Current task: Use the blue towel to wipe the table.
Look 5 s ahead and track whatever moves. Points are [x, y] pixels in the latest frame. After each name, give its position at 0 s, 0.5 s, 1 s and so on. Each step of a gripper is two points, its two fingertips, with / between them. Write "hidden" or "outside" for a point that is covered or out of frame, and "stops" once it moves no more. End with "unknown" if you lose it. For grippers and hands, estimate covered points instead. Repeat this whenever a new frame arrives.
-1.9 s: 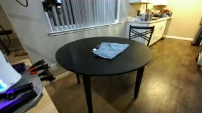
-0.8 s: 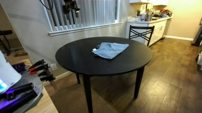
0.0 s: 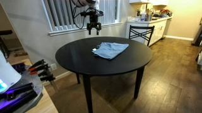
blue towel: [110, 50] [110, 50] [110, 50] [110, 50] [110, 50] [110, 50] [111, 50] [110, 50] [101, 48] [93, 47] [91, 47]
gripper: [97, 35]/[90, 35] [100, 37]/[93, 35] [100, 36]/[93, 34] [104, 38]/[97, 37] [110, 46]/[104, 44] [114, 50]/[108, 48] [113, 49]/[110, 48] [112, 49]/[111, 49] [102, 47]/[101, 47] [92, 46]/[91, 46] [90, 46]/[90, 46]

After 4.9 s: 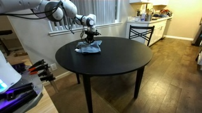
blue towel: [89, 47] [100, 50] [112, 55] [113, 53] [107, 50] [96, 46] [94, 47] [101, 50] [114, 53] [117, 53] [110, 50]
gripper: [90, 46]/[89, 46] [101, 47]/[100, 47] [113, 50]/[112, 50] [113, 49]/[113, 49] [106, 48]/[106, 48] [95, 45]/[94, 45] [92, 44]/[91, 44] [101, 45]/[100, 45] [118, 50]/[118, 50] [121, 50]/[121, 50] [105, 47]/[105, 46]

